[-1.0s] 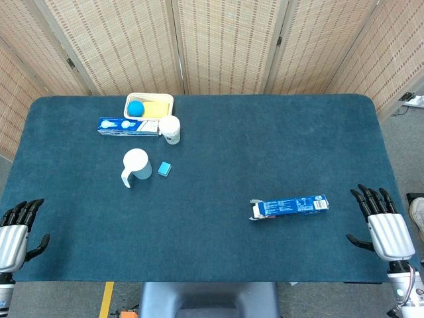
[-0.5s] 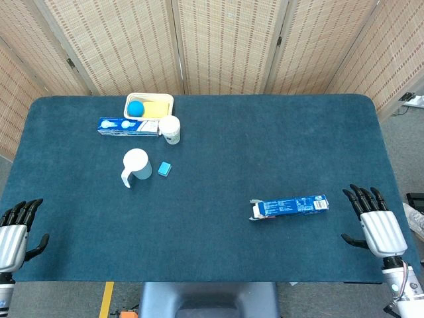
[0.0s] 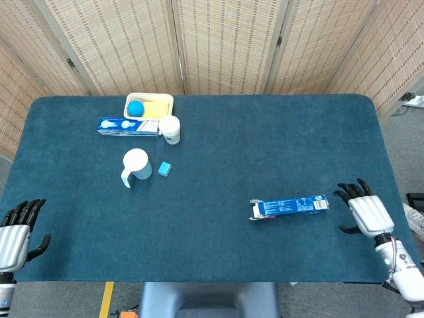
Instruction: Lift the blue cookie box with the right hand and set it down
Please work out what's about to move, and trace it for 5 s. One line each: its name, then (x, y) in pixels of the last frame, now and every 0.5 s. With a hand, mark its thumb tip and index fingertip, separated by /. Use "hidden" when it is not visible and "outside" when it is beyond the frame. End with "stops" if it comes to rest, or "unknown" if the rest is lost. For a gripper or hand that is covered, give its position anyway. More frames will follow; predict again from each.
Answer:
blue cookie box: (290, 207) (290, 207) (290, 207) (290, 207) (289, 203) (303, 194) (326, 189) (321, 186) (282, 198) (262, 207) (260, 211)
left robot hand: (49, 235)/(45, 200) (53, 239)/(53, 204) (56, 241)/(56, 206) (57, 242)/(58, 207) (58, 244)/(59, 209) (60, 244)/(62, 210) (61, 243)/(64, 211) (63, 242)/(66, 211) (62, 242)/(64, 210) stops
right robot hand: (339, 227)/(333, 193) (328, 219)/(321, 188) (322, 214)/(316, 189) (319, 211)/(316, 192) (319, 207)/(316, 189) (330, 200)/(327, 180) (343, 198)/(341, 176) (343, 199)/(342, 174) (309, 210)/(310, 188) (296, 222)/(294, 191) (317, 229)/(309, 183)

